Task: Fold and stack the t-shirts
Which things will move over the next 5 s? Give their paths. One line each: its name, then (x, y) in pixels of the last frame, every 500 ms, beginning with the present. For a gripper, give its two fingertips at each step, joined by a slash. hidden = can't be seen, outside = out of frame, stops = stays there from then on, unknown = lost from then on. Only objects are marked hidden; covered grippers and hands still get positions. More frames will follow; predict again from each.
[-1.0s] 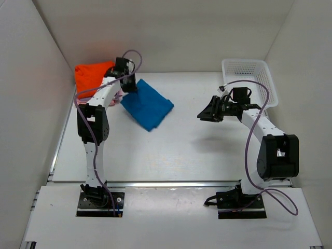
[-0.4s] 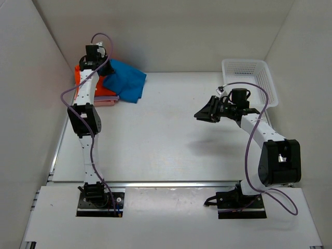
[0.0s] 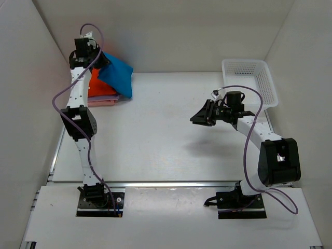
blue folded t-shirt: (115, 74) (107, 73) (102, 77) (100, 78) (99, 77) (94, 77) (94, 77) (97, 79) (99, 79) (105, 78) (103, 79)
robot's left gripper: (109, 62)/(109, 62) (94, 60)/(94, 60) (84, 72)/(84, 72) (80, 78)/(80, 78) (79, 74)/(79, 74) (74, 75)/(74, 75) (72, 76)/(72, 76) (72, 81)/(77, 75) (86, 76)/(96, 68) (113, 109)/(124, 104) (114, 114)/(127, 110)
robot's right gripper: (190, 119)/(193, 121) (189, 120)/(191, 122) (188, 121)/(190, 124) (186, 124)/(188, 127) (183, 126)/(186, 128) (182, 127)/(184, 129) (181, 127)/(184, 129) (181, 127)/(183, 129) (182, 125)/(187, 129) (194, 125)/(207, 130) (192, 138)/(204, 142)

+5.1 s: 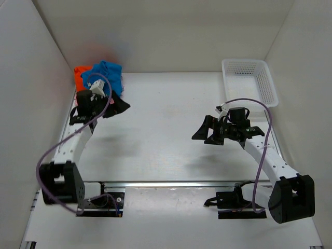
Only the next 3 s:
robot's left gripper: (117, 109)/(129, 105) (113, 86)/(125, 80) (81, 86)/(92, 78) (91, 78)/(100, 70) (86, 72)/(96, 64) (86, 73)/(96, 66) (101, 90)/(113, 85)
robot's right gripper: (192, 137)/(204, 142) (193, 128)/(203, 133) (189, 125)/(199, 132) (187, 125)/(196, 132) (185, 126)/(193, 133) (182, 128)/(191, 135) (188, 133)/(197, 139)

